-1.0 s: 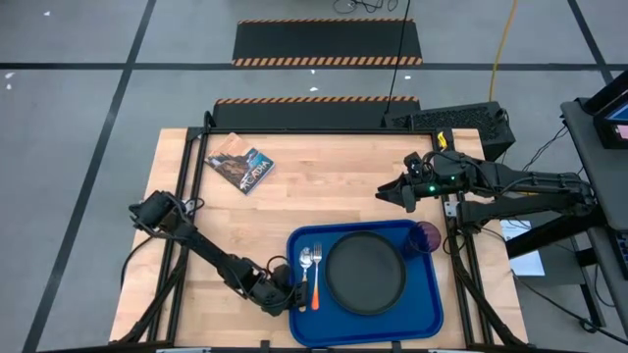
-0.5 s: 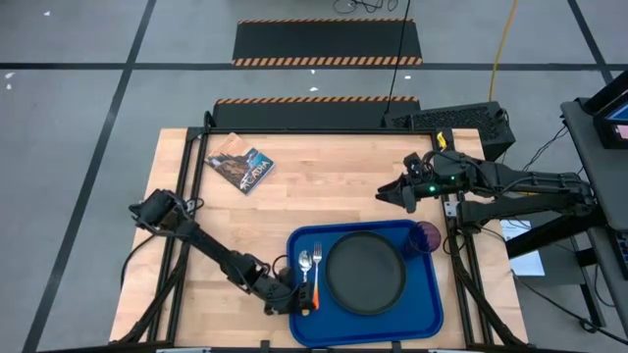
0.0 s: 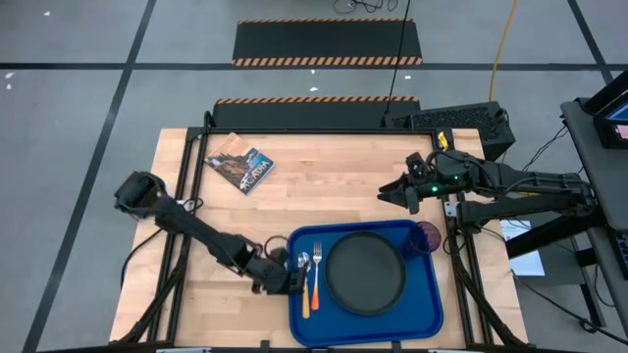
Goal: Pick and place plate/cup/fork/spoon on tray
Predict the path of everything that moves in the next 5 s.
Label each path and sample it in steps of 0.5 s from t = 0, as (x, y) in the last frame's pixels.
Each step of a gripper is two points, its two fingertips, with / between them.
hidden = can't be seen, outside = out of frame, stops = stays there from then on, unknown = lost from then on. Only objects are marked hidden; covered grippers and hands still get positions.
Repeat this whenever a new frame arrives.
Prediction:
robot's left gripper: (295, 293)/(304, 292) (303, 242)/(307, 244) (303, 189)/(305, 195) (303, 184)/(303, 185) (299, 199)/(299, 200) (299, 201)/(299, 202) (278, 198)/(278, 198) (270, 194)/(270, 194) (269, 190)/(269, 190) (264, 192)/(264, 192) (258, 193)/(258, 193)
robot's right gripper: (378, 196)/(379, 190) (379, 196)/(380, 189) (380, 193)/(380, 192) (380, 198)/(380, 198) (388, 200)/(388, 200) (400, 204)/(400, 204) (403, 212)/(403, 212) (398, 209)/(398, 209) stops

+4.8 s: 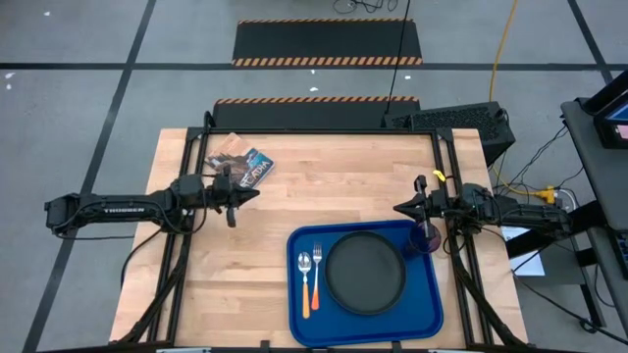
robot's left gripper: (260, 193)/(260, 193) (257, 198)/(257, 198) (252, 197)/(252, 197) (249, 200)/(249, 200) stops

